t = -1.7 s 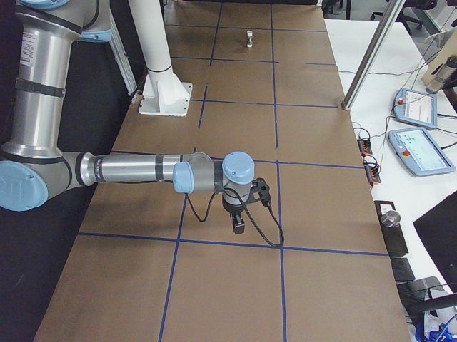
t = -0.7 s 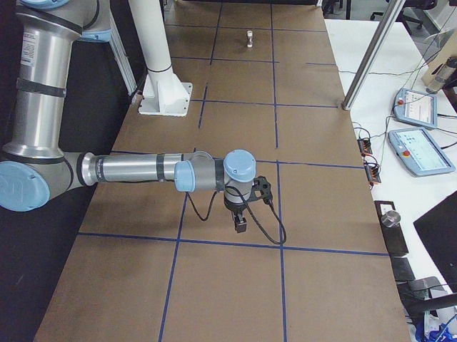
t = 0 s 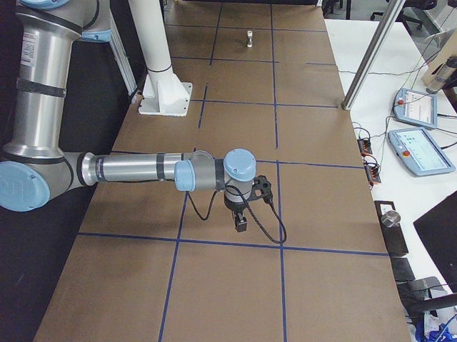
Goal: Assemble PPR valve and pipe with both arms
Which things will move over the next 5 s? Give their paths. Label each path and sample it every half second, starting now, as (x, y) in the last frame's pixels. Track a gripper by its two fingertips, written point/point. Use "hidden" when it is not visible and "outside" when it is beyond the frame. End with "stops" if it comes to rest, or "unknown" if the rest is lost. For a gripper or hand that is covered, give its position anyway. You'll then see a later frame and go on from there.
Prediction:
white PPR valve with brass middle: (250, 38) (250, 38) (250, 38) (250, 38) (250, 38) (251, 38) (252, 47) (252, 61) (253, 78) (252, 92) (250, 94)
robot's left gripper: (263, 3)/(260, 9) (256, 22)/(254, 27) (249, 30)/(248, 36) (249, 32)/(248, 38) (249, 35)/(248, 39) (250, 36)/(249, 39) (254, 35)/(254, 38) (251, 52)/(254, 55) (252, 76)/(256, 78) (250, 88)/(254, 91) (247, 90)/(251, 93)

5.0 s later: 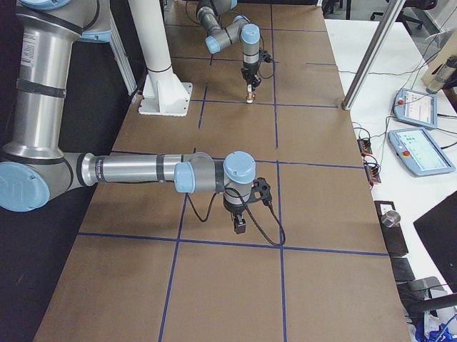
robot's left gripper: (246, 90)/(250, 93) (244, 92)/(248, 95) (242, 88)/(248, 95) (238, 77)/(244, 86) (241, 59)/(242, 69) (255, 34)/(251, 42) (259, 4)/(255, 10) outside stops
robot's right gripper: (231, 206)/(237, 229) (231, 206)/(237, 229) (231, 206)/(237, 229) (231, 206)/(237, 229) (231, 206)/(238, 228) (232, 204)/(240, 227) (237, 199)/(245, 220) (241, 189)/(249, 210) (242, 186)/(248, 205) (241, 179)/(246, 197) (237, 180)/(243, 198)

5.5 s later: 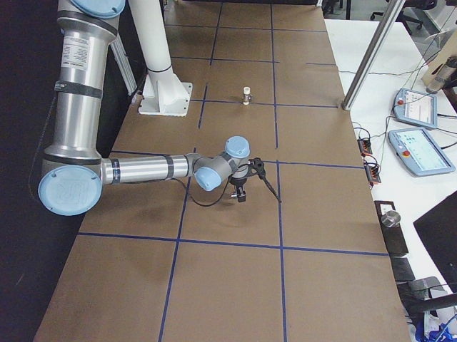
small chrome pipe fitting: (236, 194) (239, 185) (246, 153) (254, 111) (249, 88) (246, 81) stops
robot's right gripper: (236, 188)/(239, 199) (238, 185)/(240, 190) (253, 151)/(255, 155) (255, 105)/(255, 110) (248, 82)/(249, 86) (248, 77)/(249, 80) (246, 80)/(246, 83) stops

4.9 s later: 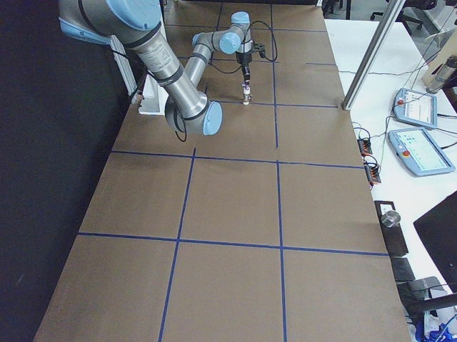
robot's right gripper: (246, 82)/(247, 85) (247, 83)/(248, 86) (246, 83)/(247, 86) (245, 84)/(246, 87) (245, 85)/(246, 88) (245, 85)/(246, 88) (244, 84)/(246, 89) (246, 77)/(249, 86) (263, 75)/(267, 86) (283, 107)/(292, 121) (277, 165)/(291, 182)

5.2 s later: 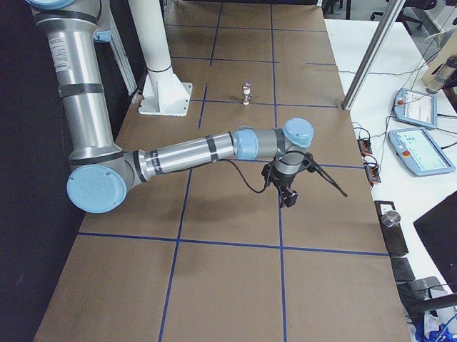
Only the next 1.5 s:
robot's right gripper: (267, 186)/(282, 205) (238, 218)/(248, 242) (233, 222)/(241, 246) (232, 222)/(240, 246)

